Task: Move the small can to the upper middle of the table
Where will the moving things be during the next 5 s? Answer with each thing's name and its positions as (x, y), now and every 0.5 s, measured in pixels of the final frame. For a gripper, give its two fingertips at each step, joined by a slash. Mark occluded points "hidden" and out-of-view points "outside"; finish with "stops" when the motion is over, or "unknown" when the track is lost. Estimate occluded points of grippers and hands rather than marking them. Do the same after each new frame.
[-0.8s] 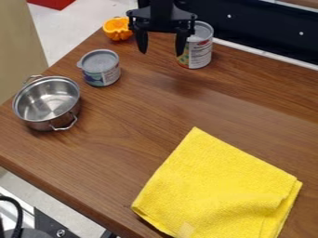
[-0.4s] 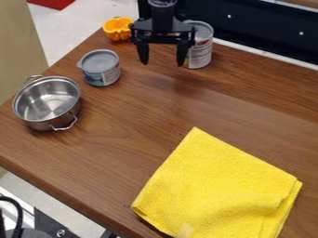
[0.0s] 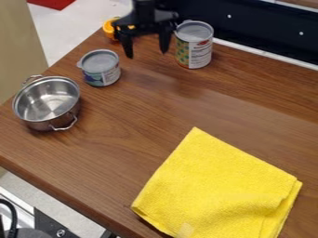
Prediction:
small blue-labeled can: (100, 68) (100, 68) (100, 68) (100, 68) (100, 68) (100, 68) (109, 71) (120, 74) (131, 78) (155, 85) (178, 91)
black robot gripper: (130, 58)/(164, 53) (110, 51)/(141, 43) (90, 44)/(118, 34) (69, 37)/(95, 24) (64, 44)/(88, 30) (67, 66)/(86, 51) (79, 75)/(97, 58) (93, 79)/(110, 61) (107, 83)/(123, 64) (131, 91)/(145, 72) (155, 99)/(168, 79)

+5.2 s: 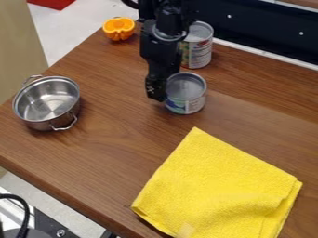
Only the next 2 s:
small blue-labeled can: (185, 93) (210, 96) (221, 99) stops
black robot gripper: (161, 101)/(175, 80) (184, 102)/(197, 82) (188, 97)/(205, 76) (141, 80)/(164, 59) (76, 70)/(110, 54)

